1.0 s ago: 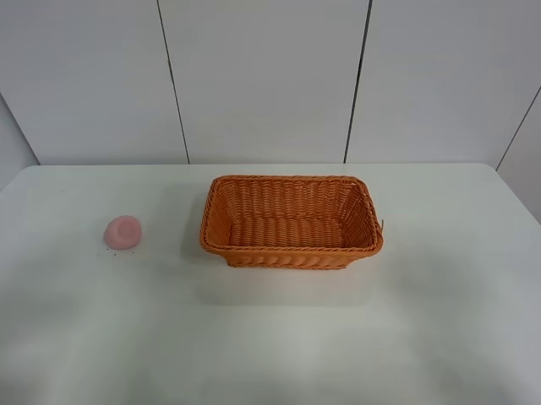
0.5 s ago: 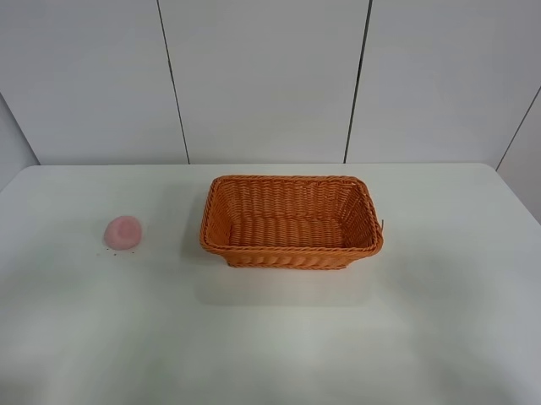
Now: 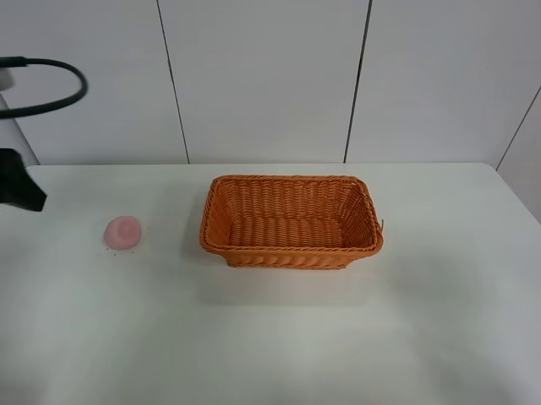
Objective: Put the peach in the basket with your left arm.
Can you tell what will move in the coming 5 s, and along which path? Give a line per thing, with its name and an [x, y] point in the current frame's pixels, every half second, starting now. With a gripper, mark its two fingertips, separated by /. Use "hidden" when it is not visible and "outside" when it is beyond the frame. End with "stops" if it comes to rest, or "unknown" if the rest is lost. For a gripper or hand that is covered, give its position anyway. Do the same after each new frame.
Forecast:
pink peach: [123, 233] [123, 233] [123, 233] [121, 226] [114, 202] [146, 163] [243, 180] [277, 212] [283, 231] stops
black gripper: [0, 212]/[40, 211] [73, 202]/[121, 201] [90, 221]/[134, 219] [103, 227]/[139, 227] [104, 201]/[124, 206] [140, 161]/[151, 168] [238, 177]/[247, 185] [271, 210]/[285, 221] [260, 178]/[296, 193] [189, 167]/[230, 176] [108, 163]/[149, 164]

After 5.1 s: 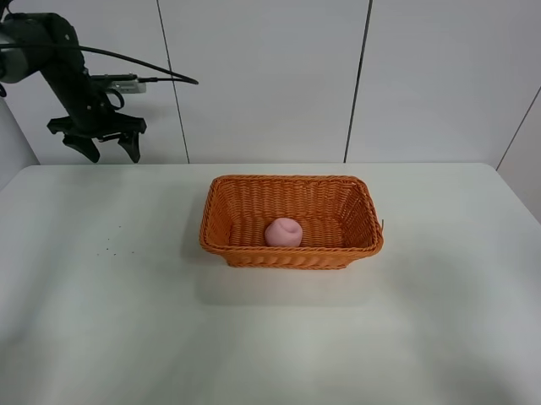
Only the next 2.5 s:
black gripper: [95, 162]/[136, 162] [58, 225]/[85, 224] [21, 287]/[34, 285] [0, 322]/[5, 320] outside outside

